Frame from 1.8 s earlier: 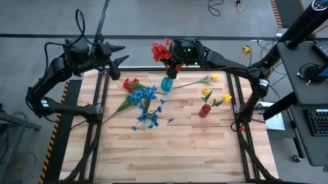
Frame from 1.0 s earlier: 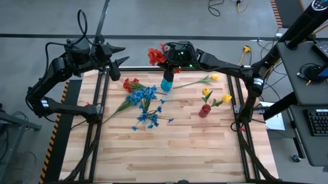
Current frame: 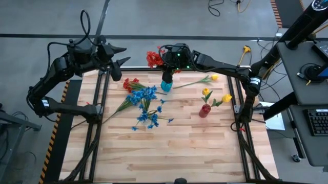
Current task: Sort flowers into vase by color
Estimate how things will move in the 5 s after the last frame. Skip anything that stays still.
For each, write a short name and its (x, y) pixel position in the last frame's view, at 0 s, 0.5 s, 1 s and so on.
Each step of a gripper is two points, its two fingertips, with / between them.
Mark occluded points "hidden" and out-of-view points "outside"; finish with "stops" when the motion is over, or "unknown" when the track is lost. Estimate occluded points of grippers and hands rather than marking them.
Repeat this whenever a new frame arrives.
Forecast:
red flower bunch: (157, 63) (158, 67) (159, 72) (159, 75) stops
robot's left gripper: (127, 50)/(130, 57) (128, 50)/(131, 57) (128, 51)/(131, 58) (132, 65)/(135, 71) (132, 79)/(135, 85) (126, 91)/(129, 96) (120, 98)/(124, 103) (120, 106)/(123, 110) (116, 105)/(121, 110) (117, 108)/(121, 112) (119, 110)/(120, 111)
robot's right gripper: (157, 67)/(157, 66) (157, 69)/(158, 65) (160, 71)/(162, 64) (166, 67)/(169, 58) (172, 63)/(175, 54) (179, 70)/(181, 61) (181, 79)/(183, 69) (182, 85)/(184, 76) (182, 86)/(183, 76) (180, 87)/(182, 77) (181, 89)/(183, 80)

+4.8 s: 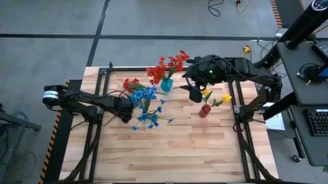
blue flower bunch: (130, 103) (128, 98) (126, 86) (125, 73) (126, 78) (129, 94) (133, 113) (137, 131) (132, 132) (120, 118) (123, 112)
robot's left gripper: (118, 110)/(120, 112) (120, 110)/(120, 110) (121, 97)/(121, 98) (119, 83)/(119, 83) (123, 85)/(123, 85) (123, 98)/(124, 99) (129, 112)/(129, 113) (135, 130)/(135, 130) (135, 127)/(135, 127) (129, 113)/(129, 113) (133, 109)/(133, 109)
robot's right gripper: (181, 88)/(182, 78) (182, 91)/(182, 81) (182, 91)/(183, 82) (180, 93)/(181, 83) (178, 94)/(178, 85) (175, 95)/(175, 85) (179, 96)/(179, 86) (180, 98)/(179, 88) stops

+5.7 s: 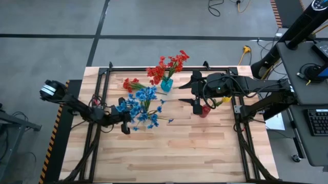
blue flower bunch: (132, 109) (138, 108) (140, 108) (135, 110) (131, 111) (132, 113) (134, 115) stops
robot's left gripper: (140, 111)/(140, 111) (142, 111)/(143, 112) (143, 110)/(144, 113) (140, 112)/(141, 118) (139, 114)/(141, 121) (138, 115)/(139, 123) (134, 127)/(134, 134) (135, 139)/(132, 148) (126, 132)/(126, 143) (123, 117)/(124, 126) (119, 108)/(122, 118)
robot's right gripper: (179, 99)/(179, 89) (179, 99)/(179, 89) (179, 99)/(179, 89) (178, 96)/(180, 86) (178, 94)/(180, 84) (179, 93)/(181, 84) (179, 93)/(181, 84) (184, 83)/(188, 74) (191, 71)/(197, 64) (204, 55)/(210, 51) (212, 64)/(218, 61)

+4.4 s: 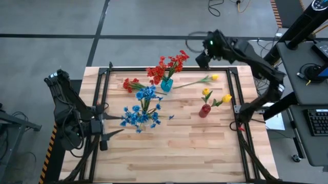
yellow tulip: (202, 81) (202, 81) (202, 81) (202, 81) (202, 81) (202, 81) (201, 81) (203, 77) (212, 65) (217, 47) (212, 71)
robot's left gripper: (123, 119)/(124, 129) (120, 111)/(122, 120) (119, 108)/(122, 117) (117, 104)/(121, 113) (117, 104)/(121, 113) (117, 104)/(121, 113) (117, 104)/(121, 113) (117, 104)/(121, 113) (117, 104)/(121, 113) (124, 106)/(127, 115) (148, 110)/(148, 120)
robot's right gripper: (202, 54)/(209, 49) (212, 62)/(218, 58) (210, 71)/(216, 67) (205, 76)/(210, 72) (203, 79)/(206, 75) (201, 82)/(204, 77) (202, 82)/(203, 80) (203, 78)/(203, 78) (214, 60)/(214, 60) (215, 46)/(215, 46) (201, 68)/(201, 68)

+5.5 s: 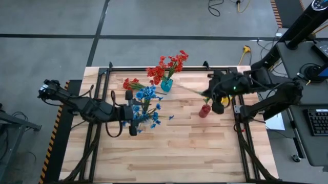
yellow tulip: (207, 95) (200, 100) (192, 105) (188, 105) (187, 101) (186, 88) (183, 75) (182, 78) (183, 88) (186, 94) (188, 100)
robot's left gripper: (151, 106)/(152, 115) (154, 102)/(155, 112) (156, 100)/(156, 111) (157, 107)/(157, 111) (157, 107)/(157, 107) (156, 101)/(156, 101) (150, 86)/(150, 86) (150, 94)/(150, 94) (137, 99)/(137, 99) (144, 107)/(144, 107) (151, 111)/(151, 111)
robot's right gripper: (201, 95)/(201, 94) (200, 105)/(200, 105) (189, 107)/(189, 107) (184, 108)/(184, 108) (183, 103)/(183, 103) (183, 94)/(185, 87) (184, 92)/(186, 82) (174, 114)/(177, 105) (172, 115)/(174, 106) (174, 114)/(174, 101) (173, 112)/(173, 100)

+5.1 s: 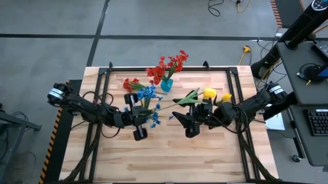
yellow tulip: (189, 101) (190, 102) (194, 107) (197, 108) (203, 103) (216, 91) (222, 87) (222, 87) (221, 90) (219, 92) (219, 93)
robot's left gripper: (152, 112)/(152, 112) (153, 113)/(154, 114) (155, 109)/(156, 116) (146, 112)/(145, 122) (141, 114)/(140, 125) (137, 107)/(137, 118) (134, 102)/(135, 113) (134, 97)/(135, 108) stops
robot's right gripper: (173, 112)/(173, 100) (173, 107)/(173, 103) (175, 108)/(175, 108) (179, 108)/(179, 108) (201, 109)/(201, 108) (212, 98)/(212, 98) (217, 90)/(218, 90) (217, 91)/(217, 90) (217, 91)/(217, 91) (214, 94)/(215, 94) (214, 95)/(214, 95)

